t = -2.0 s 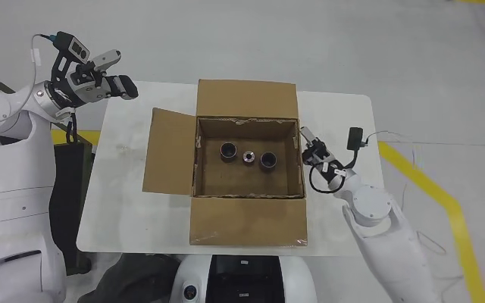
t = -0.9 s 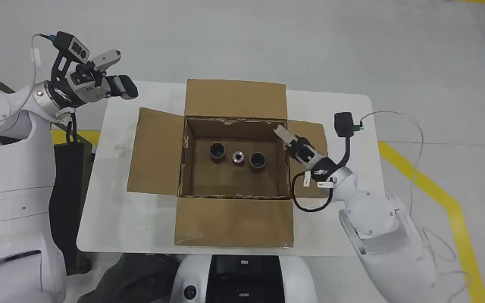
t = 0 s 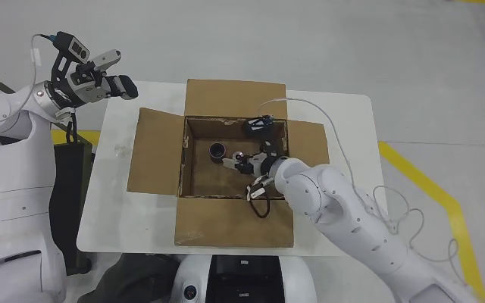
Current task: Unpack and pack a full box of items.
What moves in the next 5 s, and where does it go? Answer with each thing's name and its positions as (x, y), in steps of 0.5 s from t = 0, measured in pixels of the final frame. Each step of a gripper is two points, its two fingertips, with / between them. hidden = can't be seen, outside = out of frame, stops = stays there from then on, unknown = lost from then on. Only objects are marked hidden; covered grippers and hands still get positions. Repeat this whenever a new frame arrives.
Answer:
robot's right gripper: (222, 162)/(262, 148) (222, 162)/(263, 147) (233, 164)/(272, 144) (237, 165)/(270, 147) (239, 165)/(271, 150) (241, 163)/(270, 151) (243, 166)/(273, 154) (243, 168)/(269, 157) (247, 164)/(264, 157) (246, 159)/(264, 152) (240, 158)/(258, 149)

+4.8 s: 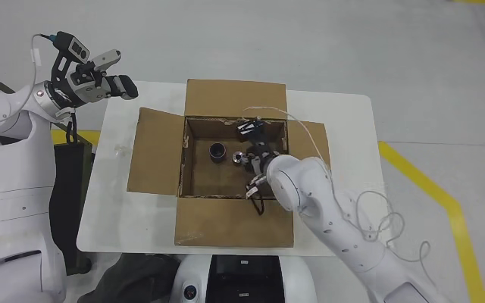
large metal socket: (253, 155) (266, 151) (280, 147) (320, 140) (350, 133) (359, 133) (358, 134) (357, 136) (359, 138) (361, 144) (361, 148)
robot's right gripper: (241, 159)/(260, 151) (240, 157)/(259, 147) (265, 149)/(286, 142) (310, 138)/(332, 137) (338, 127)/(360, 128) (351, 129)/(370, 134) (351, 130)/(369, 137) (347, 130)/(365, 137) (348, 131)/(365, 138) (353, 137)/(369, 145) (352, 142)/(368, 151)

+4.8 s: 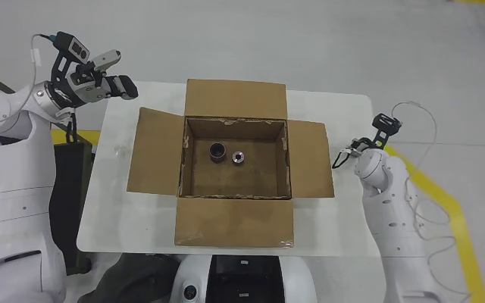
robot's right gripper: (353, 139)/(369, 149) (347, 136)/(378, 156) (358, 122)/(398, 145) (317, 124)/(367, 125) (269, 147)/(310, 120) (259, 166)/(290, 130) (259, 166)/(290, 130) (237, 170)/(258, 128) (234, 178)/(249, 138) (231, 176)/(246, 137) (231, 172)/(243, 142)

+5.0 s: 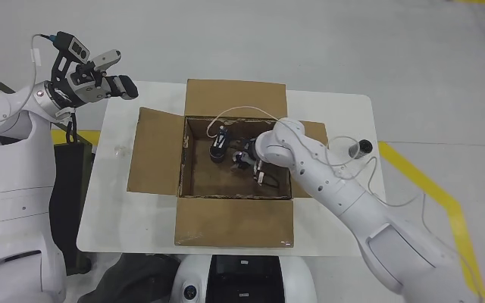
small silver socket: (238, 158) (237, 157) (236, 155) (254, 157) (290, 156) (329, 164) (352, 169) (354, 169) (363, 166) (369, 166) (367, 167)
robot's right gripper: (231, 172)/(242, 142) (234, 162)/(237, 154) (233, 162)/(236, 153) (245, 166)/(249, 156) (286, 161)/(292, 151) (328, 168)/(337, 160) (347, 172)/(356, 165) (347, 172)/(356, 165) (358, 166)/(368, 161) (363, 165)/(372, 162) (363, 164)/(371, 163)

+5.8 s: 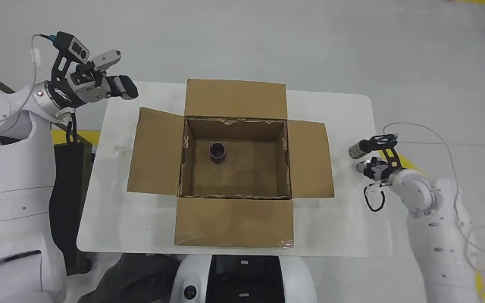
robot's right gripper: (359, 164)/(367, 163) (358, 165)/(366, 163) (351, 165)/(376, 162) (356, 162)/(388, 156) (338, 160)/(377, 143) (288, 173)/(319, 142) (281, 174)/(311, 141) (281, 174)/(311, 141) (265, 174)/(291, 133) (231, 169)/(246, 127) (222, 173)/(232, 131)

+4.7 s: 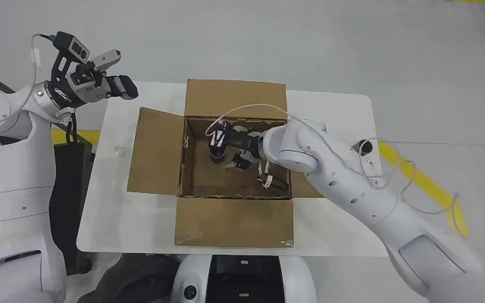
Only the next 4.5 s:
large metal socket: (217, 152) (217, 152) (217, 152) (217, 152) (216, 150) (217, 151) (221, 153) (228, 156) (253, 158) (259, 159)
robot's right gripper: (227, 171)/(240, 129) (219, 170)/(229, 130) (215, 167)/(224, 131) (215, 165)/(221, 136) (216, 158)/(218, 144) (209, 155)/(211, 140) (214, 160)/(216, 144) (230, 165)/(234, 148) (254, 166)/(261, 148) (256, 167)/(263, 149)

